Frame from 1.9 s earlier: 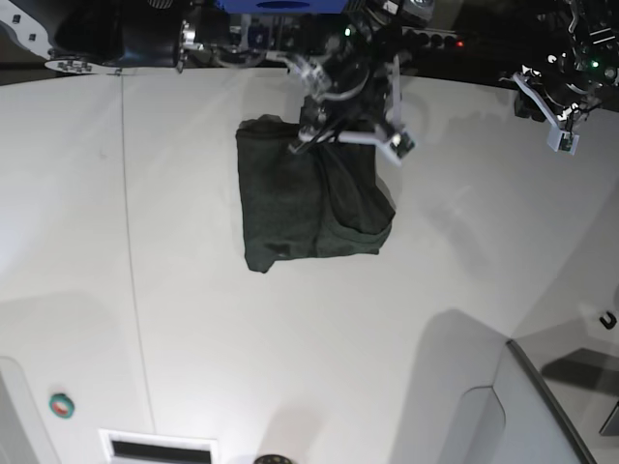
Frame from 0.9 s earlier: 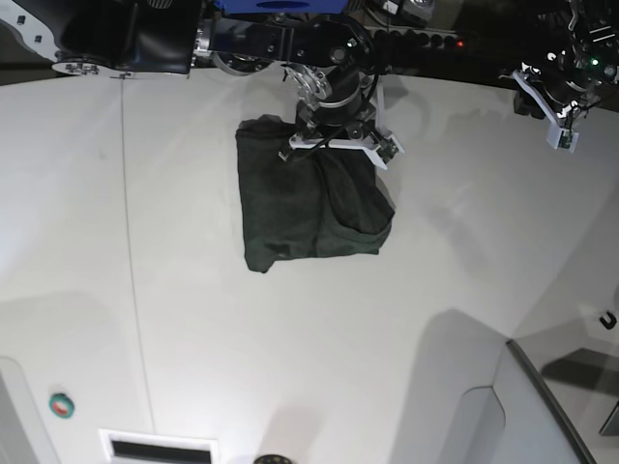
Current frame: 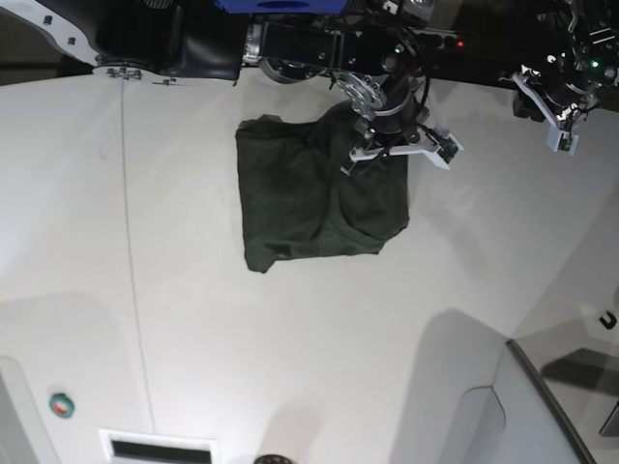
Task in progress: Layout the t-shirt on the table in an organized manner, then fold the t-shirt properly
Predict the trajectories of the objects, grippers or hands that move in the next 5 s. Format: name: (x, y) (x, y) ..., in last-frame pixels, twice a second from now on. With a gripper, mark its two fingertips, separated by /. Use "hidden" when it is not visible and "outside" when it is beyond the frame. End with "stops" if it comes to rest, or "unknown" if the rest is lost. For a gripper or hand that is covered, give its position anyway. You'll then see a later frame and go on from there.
dark green t-shirt: (319, 186) (318, 186) (311, 187) (304, 188) (304, 188) (301, 187) (299, 186) (297, 185) (295, 184) (293, 183) (290, 183)
robot's left gripper: (531, 115)/(518, 112) (532, 114)/(518, 111) (532, 114)/(518, 110) (531, 113)/(518, 109) (531, 112)/(518, 108) (531, 113)/(518, 110) (532, 115)/(518, 112) (532, 114)/(518, 111) (508, 139)/(493, 136) (438, 192)/(391, 185) (373, 189)/(331, 187)
robot's right gripper: (408, 142)/(407, 142) (414, 188)/(393, 205) (277, 250)/(276, 250) (232, 240)/(231, 241) (272, 201)/(271, 201) (248, 158)/(247, 158) (214, 164)/(213, 164) (245, 151)/(244, 151) (253, 166)/(253, 166) (195, 169)/(195, 169) (188, 166)/(187, 166)

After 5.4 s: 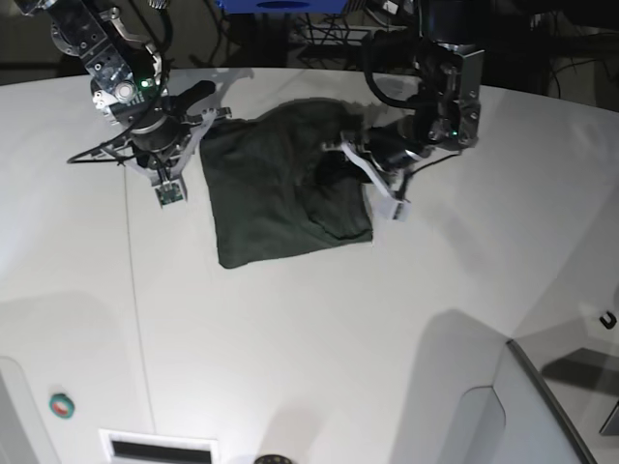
dark green t-shirt: (288, 182) (311, 172) (319, 174) (292, 171) (264, 174) (251, 178) stops
robot's left gripper: (336, 176)/(323, 174) (356, 187)/(351, 182) (343, 215)/(342, 207) (281, 210)/(280, 202) (267, 224)/(264, 217) (251, 224)/(248, 217) (252, 230)/(246, 216) (252, 269)/(239, 231) (245, 284)/(241, 274) (284, 166)/(284, 166) (293, 149)/(293, 149)
robot's right gripper: (188, 166)/(187, 166) (138, 188)/(137, 188) (113, 187)/(112, 187) (58, 169)/(58, 169) (52, 167)/(52, 166) (52, 168)/(51, 168) (52, 168)/(51, 167) (53, 168)/(52, 168) (96, 191)/(96, 191) (207, 156)/(206, 156) (207, 149)/(207, 149)

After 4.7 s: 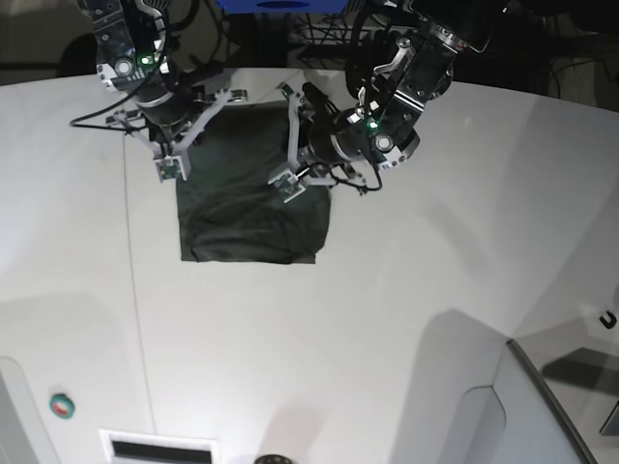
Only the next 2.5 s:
robot's left gripper: (290, 149)/(290, 149) (292, 182)/(292, 181) (383, 190)/(383, 190) (420, 46)/(420, 46) outside outside
robot's right gripper: (208, 145)/(208, 145) (211, 160)/(210, 160) (127, 160)/(126, 160) (48, 97)/(48, 98) outside outside

